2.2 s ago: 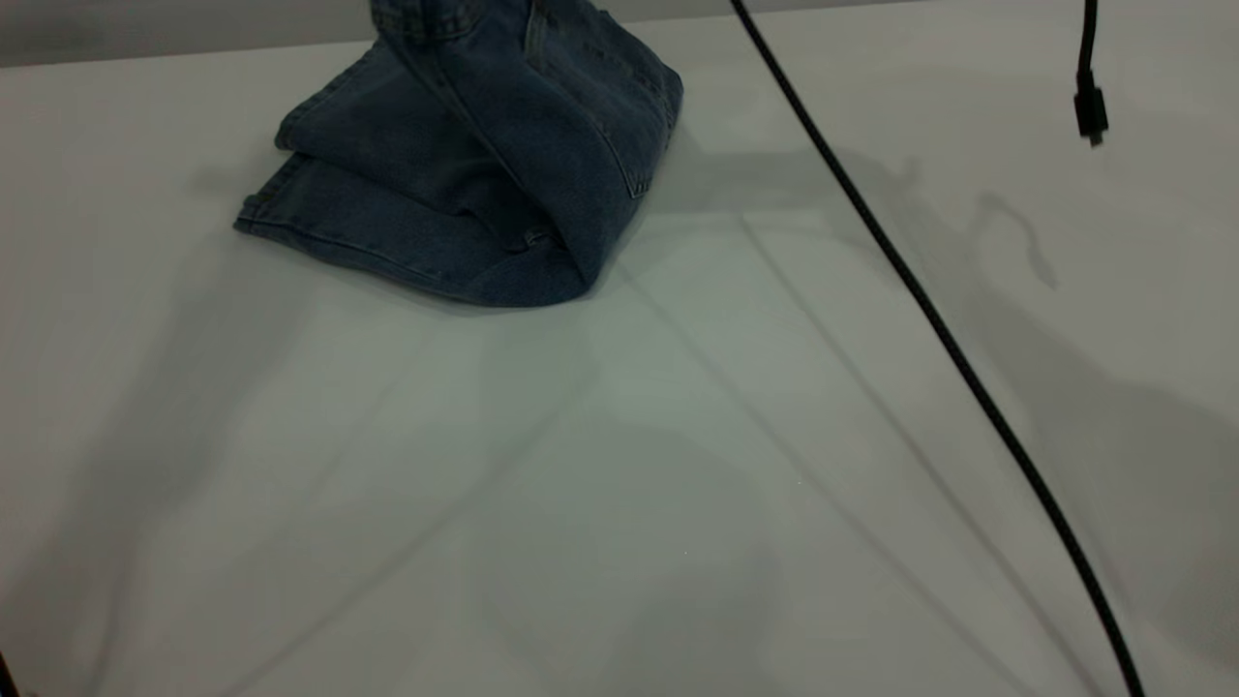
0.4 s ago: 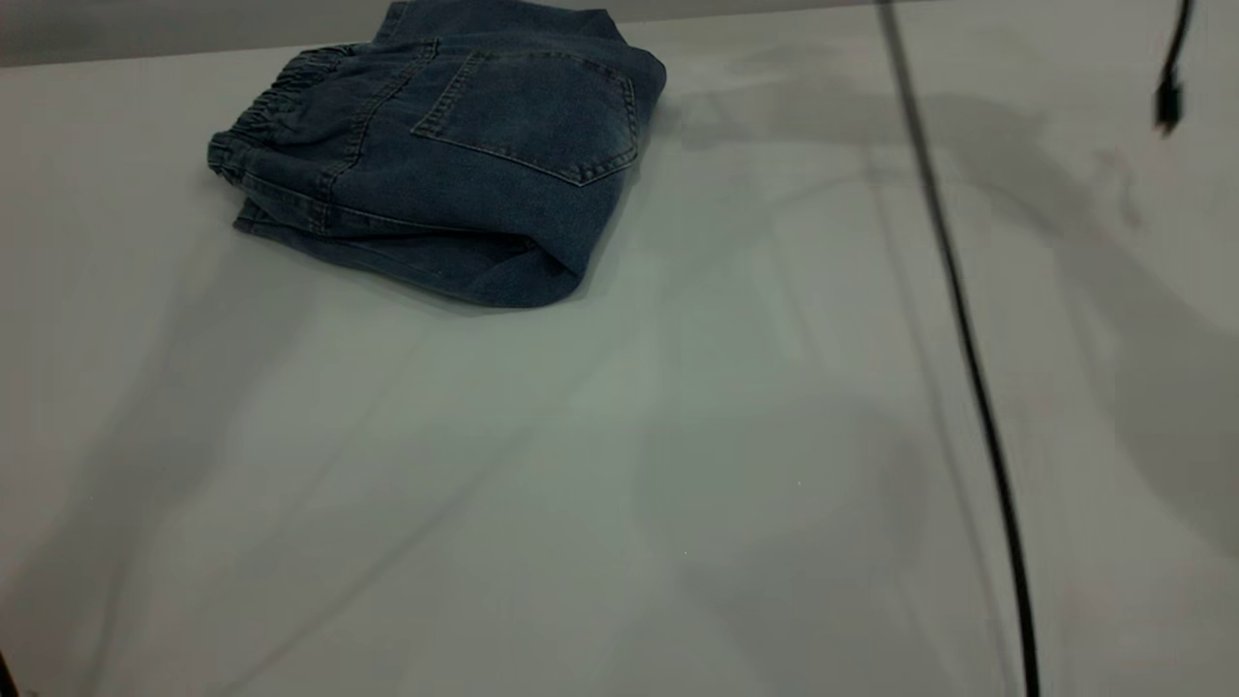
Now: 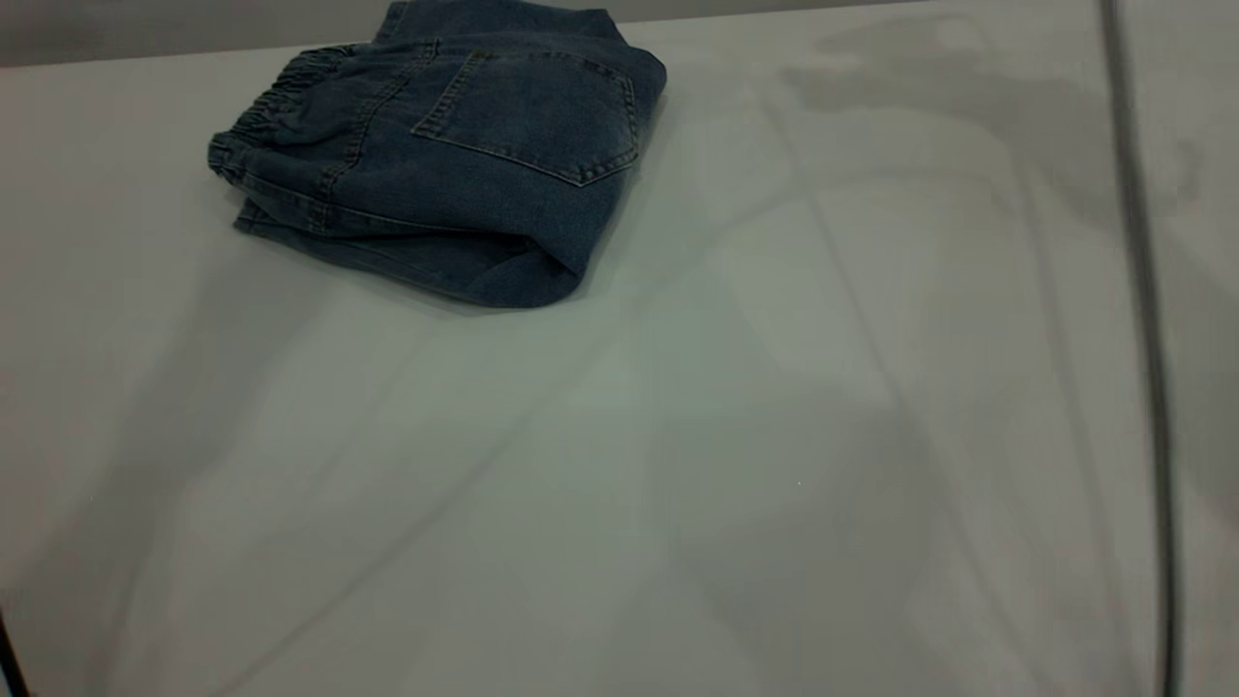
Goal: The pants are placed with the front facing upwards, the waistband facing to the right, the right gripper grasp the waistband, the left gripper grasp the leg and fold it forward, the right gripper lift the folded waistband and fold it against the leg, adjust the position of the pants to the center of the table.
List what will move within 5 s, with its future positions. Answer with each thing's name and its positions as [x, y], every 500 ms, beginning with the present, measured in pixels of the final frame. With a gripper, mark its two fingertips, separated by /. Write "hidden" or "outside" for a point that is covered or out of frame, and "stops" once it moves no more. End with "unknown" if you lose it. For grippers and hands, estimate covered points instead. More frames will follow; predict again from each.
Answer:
blue denim pants: [451, 149] [451, 149] [451, 149] [451, 149] [451, 151] [454, 154] [515, 173] [644, 223] [683, 238] [677, 238] [665, 235]
robot's left gripper: outside outside outside [369, 25]/[418, 43] [397, 148]/[438, 169] [420, 198]/[461, 215] [499, 258]/[538, 276] [643, 319]/[686, 343] [671, 333]/[724, 351] [670, 337]/[731, 347] [688, 190]/[752, 198]

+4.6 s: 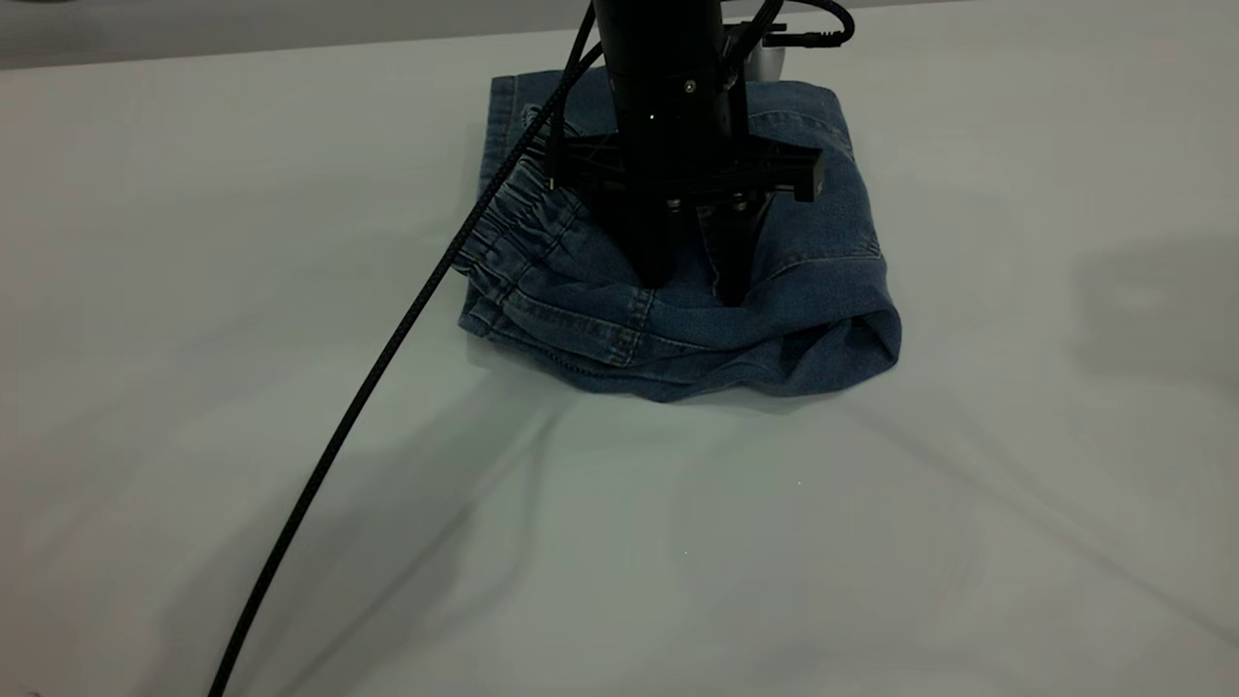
robot's left gripper: [669, 333]/[731, 343] [689, 127]/[755, 134] outside outside stops

